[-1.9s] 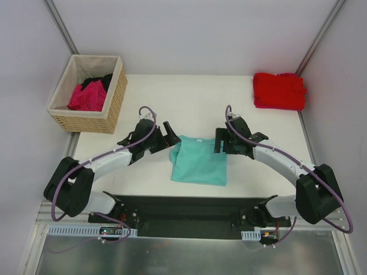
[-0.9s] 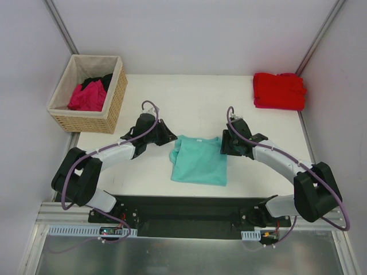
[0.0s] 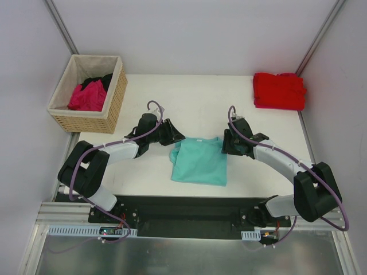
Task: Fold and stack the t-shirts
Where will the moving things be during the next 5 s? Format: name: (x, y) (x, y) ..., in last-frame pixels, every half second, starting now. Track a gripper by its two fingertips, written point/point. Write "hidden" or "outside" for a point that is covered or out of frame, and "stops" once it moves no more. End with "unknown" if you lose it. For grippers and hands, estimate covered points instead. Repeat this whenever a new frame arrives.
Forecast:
teal folded t-shirt: (199, 160) (199, 160) (199, 160) (199, 156) (197, 146) (197, 137) (200, 135) (205, 142) (207, 145) (207, 147) (208, 149)
robot's left gripper: (181, 139)/(185, 137) (181, 139)/(185, 137) (182, 141)/(185, 139) (183, 144)/(183, 144) (183, 126)/(184, 126) (172, 114)/(173, 114) (170, 121)/(170, 121) (184, 137)/(184, 137) (185, 138)/(185, 138) (183, 144)/(183, 144) (192, 143)/(192, 143)
robot's right gripper: (223, 150)/(230, 151) (223, 151)/(229, 152) (221, 147)/(226, 148) (222, 147)/(222, 147) (219, 132)/(219, 132) (226, 119)/(226, 119) (228, 117)/(228, 117) (230, 136)/(230, 136) (233, 136)/(233, 136) (232, 140)/(232, 140) (226, 139)/(226, 139)

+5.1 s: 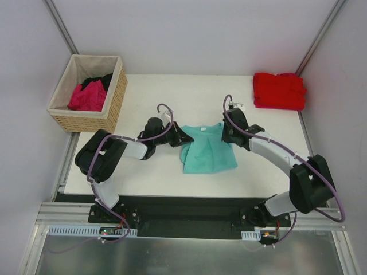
teal folded t-shirt: (208, 149) (205, 146) (202, 143) (198, 141) (194, 140) (194, 140) (193, 140) (187, 141) (183, 141) stops
robot's left gripper: (193, 139)/(193, 139) (190, 130)/(190, 130) (181, 131)/(181, 130) (174, 127)/(174, 127) (161, 136)/(174, 129) (171, 128)/(182, 122) (184, 143)/(193, 136) (168, 141)/(178, 134) (157, 138)/(167, 129) (162, 130)/(172, 122) (159, 134)/(171, 127)
robot's right gripper: (225, 136)/(225, 136) (223, 128)/(223, 128) (221, 126)/(229, 128) (217, 114)/(235, 117) (219, 113)/(238, 114) (219, 121)/(239, 123) (225, 123)/(245, 125) (225, 123)/(245, 125) (230, 116)/(250, 120) (252, 86)/(268, 93) (256, 84)/(270, 92)

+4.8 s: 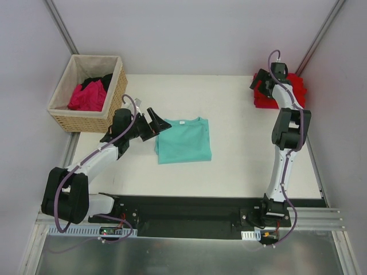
teal folded t-shirt: (183, 141) (183, 141) (183, 141) (183, 141) (183, 141) (183, 141) (183, 141) (185, 140) (186, 139) (182, 140) (173, 145)
stack of red folded t-shirts: (279, 92) (277, 93) (267, 100) (252, 110) (238, 122) stops
robot's left gripper: (159, 132)/(171, 125) (160, 135)/(171, 127) (158, 137)/(170, 130) (156, 140)/(167, 134) (153, 144)/(164, 139) (153, 153)/(165, 146) (154, 164)/(164, 156) (161, 158)/(168, 151) (164, 156)/(166, 154) (162, 156)/(162, 155) (154, 164)/(154, 164)
robot's right gripper: (253, 88)/(268, 95) (251, 88)/(264, 96) (244, 91)/(256, 101) (228, 109)/(241, 120) (209, 124)/(223, 133) (207, 102)/(225, 107) (201, 112)/(220, 114) (205, 113)/(224, 115) (210, 114)/(229, 117) (209, 118)/(228, 120) (191, 128)/(207, 130)

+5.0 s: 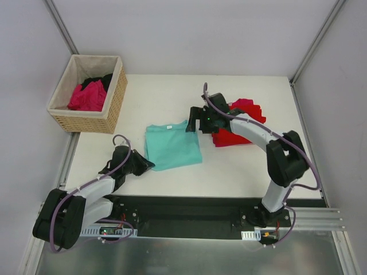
teal folded t-shirt: (173, 146) (173, 146) (173, 146) (173, 146) (172, 146) (174, 144) (184, 127) (211, 117) (229, 111) (235, 111) (240, 111)
robot's left gripper: (153, 164)/(153, 164) (152, 164)/(153, 164) (152, 164)/(152, 164) (152, 164)/(152, 164) (151, 163)/(151, 163) (152, 157)/(152, 157) (162, 133)/(162, 133) (191, 121)/(191, 121) (207, 116)/(208, 115) (217, 120)/(218, 120) (223, 120)/(224, 120)
robot's right gripper: (187, 130)/(203, 132) (179, 135)/(194, 135) (186, 132)/(201, 132) (187, 130)/(199, 130) (192, 130)/(192, 130) (194, 131)/(194, 131) (200, 113)/(200, 113) (232, 101)/(232, 101) (251, 93)/(251, 93) (252, 95)/(252, 95) (257, 93)/(257, 93)

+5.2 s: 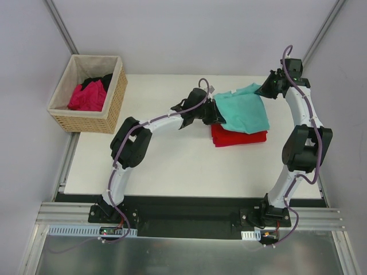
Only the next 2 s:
teal folded t-shirt: (242, 111) (241, 114) (239, 118) stops
robot's left gripper: (226, 122)/(226, 122) (223, 129)/(223, 129) (214, 131)/(228, 126) (191, 123)/(206, 118) (159, 133)/(176, 129)
robot's right gripper: (257, 93)/(257, 93) (256, 100)/(256, 100) (250, 94)/(264, 104) (245, 86)/(261, 94) (214, 111)/(232, 113)

